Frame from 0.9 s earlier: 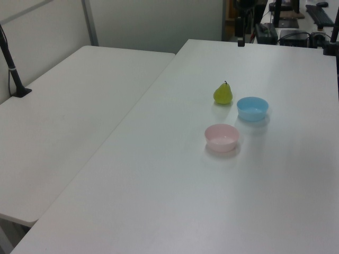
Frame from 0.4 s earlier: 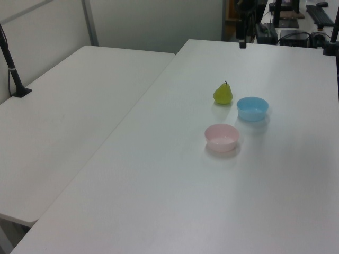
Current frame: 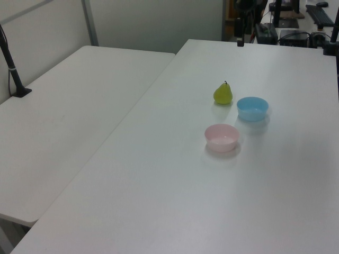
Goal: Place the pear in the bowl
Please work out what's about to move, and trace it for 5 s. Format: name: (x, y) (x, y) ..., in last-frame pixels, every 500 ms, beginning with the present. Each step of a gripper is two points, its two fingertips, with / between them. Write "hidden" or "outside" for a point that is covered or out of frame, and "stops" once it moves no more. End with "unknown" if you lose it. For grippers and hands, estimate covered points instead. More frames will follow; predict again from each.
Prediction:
green pear: (223, 94) (223, 94) (223, 94) (223, 94) (223, 94) (223, 94) (222, 90) (220, 96) (221, 116) (219, 128) (218, 134)
gripper: (248, 34)/(241, 46) (242, 41)/(238, 53) (233, 64)/(230, 76) (228, 80)/(224, 92) (227, 88)/(224, 98) (226, 90)/(224, 99) (225, 85)/(223, 94) (223, 86)/(220, 95) (225, 113)/(224, 124) (221, 124)/(221, 135) (221, 126)/(220, 138)

